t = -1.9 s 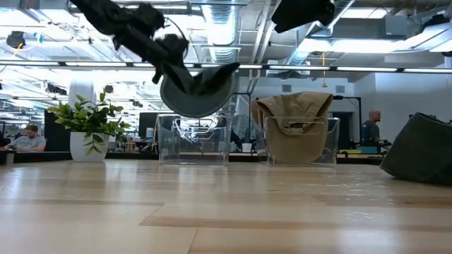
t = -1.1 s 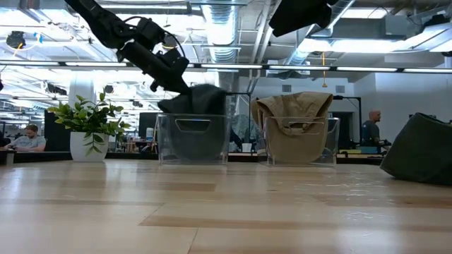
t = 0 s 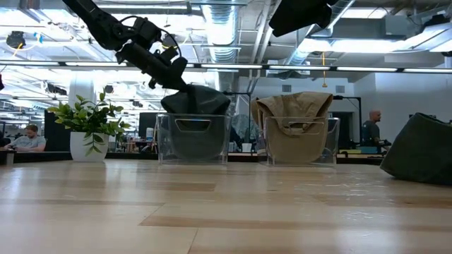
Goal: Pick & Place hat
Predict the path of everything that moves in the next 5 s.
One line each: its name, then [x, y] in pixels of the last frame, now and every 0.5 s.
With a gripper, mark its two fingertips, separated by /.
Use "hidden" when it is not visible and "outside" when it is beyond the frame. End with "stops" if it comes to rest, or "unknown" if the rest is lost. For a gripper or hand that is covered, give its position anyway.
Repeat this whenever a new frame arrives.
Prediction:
olive green baseball cap: [429, 150] [429, 150] [429, 150] [429, 150] [429, 150] [429, 150] [429, 150] [429, 150] [429, 150] [427, 154] [367, 135]
robot's left gripper: [188, 90]/[188, 89] [184, 91]/[187, 90] [178, 90]/[182, 89] [190, 86]/[194, 85] [220, 83]/[223, 82] [223, 79]/[223, 73] [208, 68]/[204, 61] [202, 77]/[198, 70] [202, 77]/[198, 70] [202, 77]/[198, 71] [159, 58]/[152, 50]
robot's right gripper: [271, 28]/[273, 35] [271, 28]/[273, 35] [275, 33]/[277, 39] [310, 63]/[311, 64] [369, 40]/[368, 46] outside outside outside outside outside [446, 129]/[447, 128]

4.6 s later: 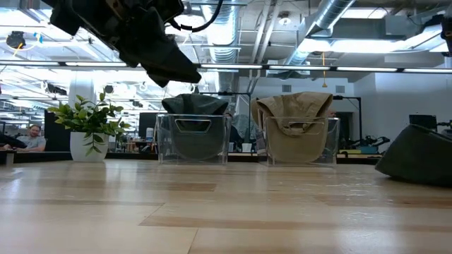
olive green baseball cap: [427, 155] [352, 130] [278, 104] [246, 77] [259, 70] [251, 80] [238, 93] [232, 97] [231, 94] [229, 92] [226, 93]
robot's left gripper: [199, 79]/[195, 73] [147, 57]/[139, 50] [128, 54]/[120, 46] [147, 67]/[142, 59] [167, 64]/[164, 55] [166, 62]/[164, 52] [171, 70]/[172, 60] [172, 74]/[174, 64] [172, 85]/[175, 76] [172, 83]/[175, 74] [172, 83]/[175, 72]
robot's right gripper: outside [410, 117]/[410, 117] [308, 89]/[309, 89] [275, 64]/[276, 65] [289, 66]/[289, 66] [294, 105]/[295, 105] [275, 114]/[275, 113] [267, 111]/[267, 111] [266, 107]/[266, 107] [264, 108]/[264, 107] [261, 110]/[261, 109]

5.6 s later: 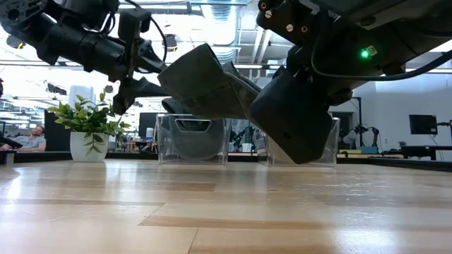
olive green baseball cap: [224, 93] [220, 91] [215, 103] [208, 114] [197, 110] [181, 102] [166, 94] [157, 86] [161, 77] [165, 72] [173, 64]
robot's left gripper: [174, 94]/[178, 80] [182, 98]/[185, 85] [183, 91]/[183, 90] [182, 89]/[182, 89] [179, 78]/[179, 78] [167, 50]/[166, 50] [159, 52]/[159, 52] [166, 38]/[166, 38] [179, 26]/[179, 26] [177, 38]/[177, 38] [183, 21]/[183, 21]
robot's right gripper: [261, 110]/[261, 110] [257, 108]/[257, 107] [256, 120]/[258, 115] [256, 159]/[264, 137] [240, 130]/[247, 106] [235, 123]/[242, 109] [235, 120]/[239, 112] stops

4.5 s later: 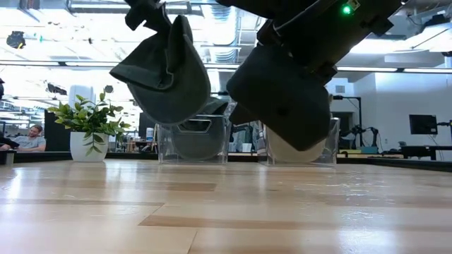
olive green baseball cap: [165, 72] [173, 64] [179, 72] [185, 98] [189, 110] [189, 110] [190, 116] [192, 116] [193, 120] stops
robot's left gripper: [177, 38]/[177, 38] [183, 21]/[183, 21] [183, 24]/[183, 24] [194, 65]/[194, 65] [189, 83]/[189, 83] [197, 79]/[197, 79] [196, 91]/[196, 91] [204, 85]/[204, 85] [200, 94]/[200, 96] [199, 87]/[199, 91] [198, 88]/[198, 92]
robot's right gripper: [234, 119]/[238, 110] [236, 119]/[240, 111] [236, 120]/[240, 111] [235, 121]/[239, 113] [235, 121]/[239, 113] [234, 122]/[238, 114] [234, 123]/[239, 115] [234, 125]/[238, 117] [234, 127]/[239, 119] [233, 128]/[238, 120] [234, 131]/[238, 123]

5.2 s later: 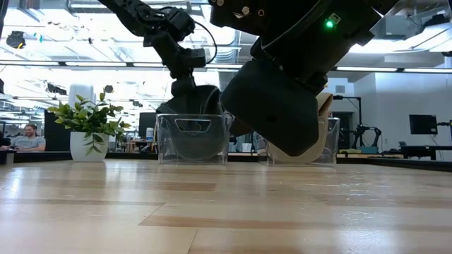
robot's left gripper: [196, 90]/[196, 94] [194, 92]/[194, 97] [193, 93]/[192, 97] [190, 77]/[190, 81] [185, 80]/[186, 83] [176, 72]/[177, 76] [156, 10]/[156, 4] [112, 16]/[105, 3] [121, 23]/[115, 12] [125, 37]/[120, 27] [129, 36]/[124, 26]
robot's right gripper: [234, 131]/[238, 123] [234, 131]/[238, 123] [235, 131]/[239, 123] [235, 131]/[239, 123] [235, 131]/[239, 123] [233, 124]/[238, 117] [219, 39]/[219, 39] [191, 64]/[191, 64] [207, 106]/[207, 106] [216, 97]/[216, 97] [217, 93]/[217, 93]

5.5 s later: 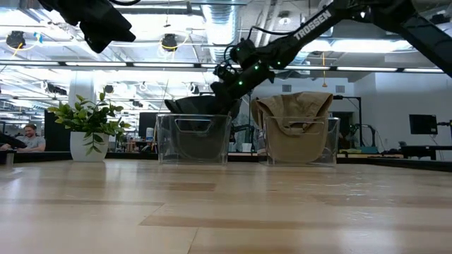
robot's left gripper: [134, 40]/[131, 31] [134, 39]/[131, 31] [134, 39]/[131, 31] [139, 44]/[136, 36] [139, 44]/[136, 36] [139, 44]/[136, 36] [139, 43]/[137, 35] [139, 43]/[137, 35] [139, 43]/[137, 35] [139, 43]/[136, 35] [132, 53]/[129, 45]
robot's right gripper: [206, 109]/[206, 109] [198, 98]/[198, 98] [195, 74]/[195, 74] [198, 58]/[198, 58] [202, 68]/[202, 68] [220, 115]/[220, 115] [214, 100]/[214, 100] [209, 94]/[209, 94] [209, 95]/[209, 95] [205, 83]/[205, 83] [216, 41]/[216, 41]

